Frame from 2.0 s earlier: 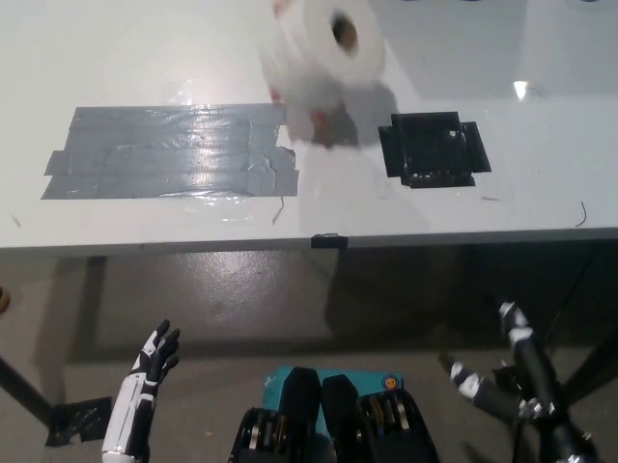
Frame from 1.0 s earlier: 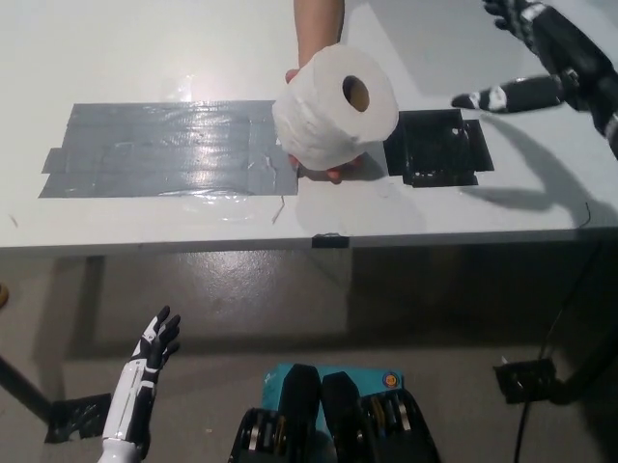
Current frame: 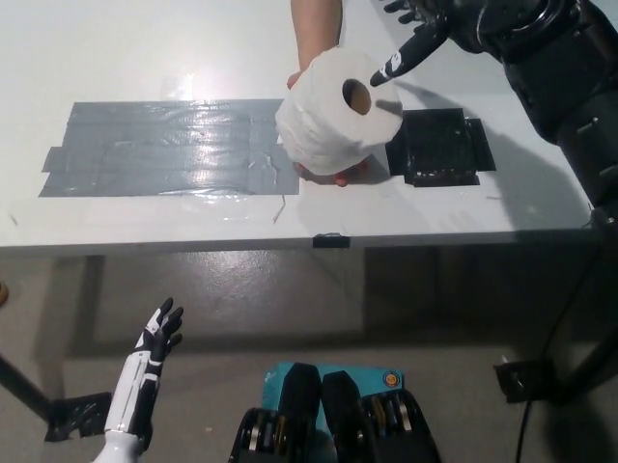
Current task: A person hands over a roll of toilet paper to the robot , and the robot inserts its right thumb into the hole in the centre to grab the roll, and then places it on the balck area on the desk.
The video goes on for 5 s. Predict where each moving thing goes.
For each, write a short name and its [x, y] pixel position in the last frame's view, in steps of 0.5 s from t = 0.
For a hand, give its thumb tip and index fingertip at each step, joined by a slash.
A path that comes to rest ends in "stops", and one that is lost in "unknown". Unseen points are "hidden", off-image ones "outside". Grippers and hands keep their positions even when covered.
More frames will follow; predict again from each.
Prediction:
white toilet paper roll: [339, 111] [342, 112] [344, 111] [347, 108] [347, 108] [343, 109] [345, 110] [352, 114] [352, 117] [354, 118] [361, 112]
left robot hand: [181, 336]/[182, 309] [183, 332]/[184, 305] [184, 328]/[187, 301] [184, 326]/[187, 299] [184, 322]/[188, 295] [188, 318]/[191, 292] [191, 315]/[195, 289] [194, 311]/[199, 286] [199, 309]/[205, 284] [200, 307]/[208, 278] [196, 307]/[208, 270]
right robot hand: [372, 83]/[379, 0] [377, 86]/[376, 0] [373, 86]/[369, 0] [374, 84]/[364, 0] [379, 90]/[366, 0] [358, 106]/[349, 20] [355, 110]/[345, 25] [365, 116]/[359, 31] [361, 118]/[358, 43] [364, 119]/[369, 66] [380, 119]/[393, 84]
human hand: [291, 84]/[300, 171] [293, 85]/[305, 171] [295, 84]/[307, 173] [296, 82]/[313, 173] [296, 82]/[314, 173] [293, 84]/[309, 174] [296, 82]/[309, 173] [309, 92]/[314, 175] [310, 95]/[316, 177] [307, 113]/[319, 180] [298, 149]/[329, 182]

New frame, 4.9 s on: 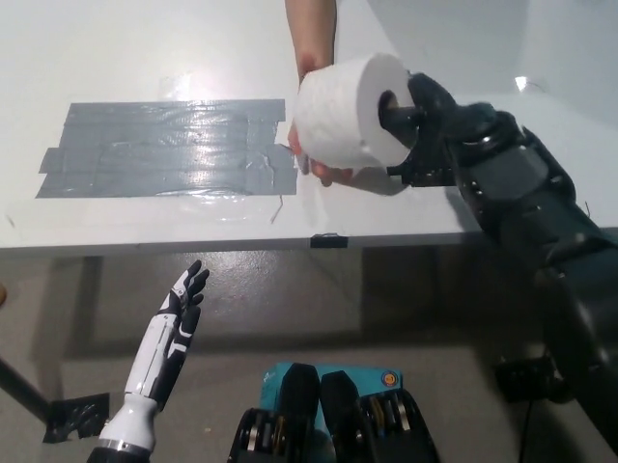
white toilet paper roll: [355, 112] [385, 115] [440, 77] [467, 94] [476, 106] [471, 107] [460, 104] [460, 103] [461, 95] stops
left robot hand: [196, 307]/[208, 270] [197, 308]/[208, 272] [196, 308]/[207, 273] [194, 308]/[204, 273] [194, 304]/[203, 269] [196, 298]/[205, 262] [198, 295]/[207, 258] [198, 295]/[208, 258] [199, 293]/[208, 256] [202, 279]/[211, 242] [205, 264]/[214, 229]
right robot hand: [374, 117]/[385, 77] [407, 128]/[425, 109] [460, 107]/[472, 99] [489, 106]/[507, 87] [495, 110]/[515, 71] [484, 107]/[495, 55] [475, 101]/[479, 45] [475, 88]/[482, 36] [484, 28]/[502, 0] outside [452, 57]/[504, 16]
human hand: [295, 147]/[326, 183] [312, 158]/[340, 176] [298, 17]/[311, 29] outside outside outside outside outside outside outside outside

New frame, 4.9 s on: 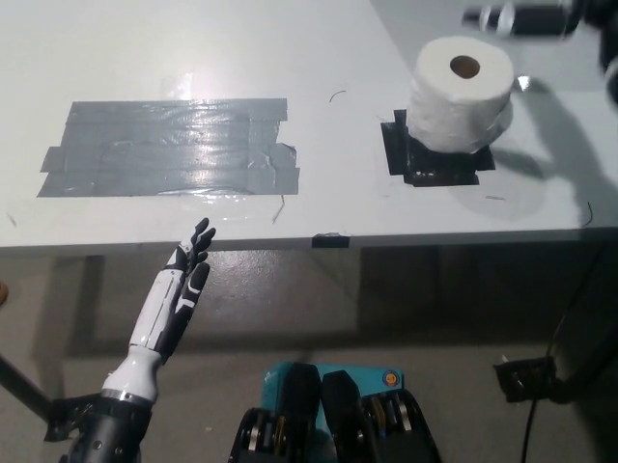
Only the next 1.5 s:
left robot hand: [205, 263]/[214, 229] [206, 264]/[214, 231] [202, 275]/[210, 243] [194, 300]/[204, 270]
right robot hand: [463, 17]/[517, 0] [408, 213]/[452, 79] [411, 322]/[475, 191] [408, 348]/[462, 247]

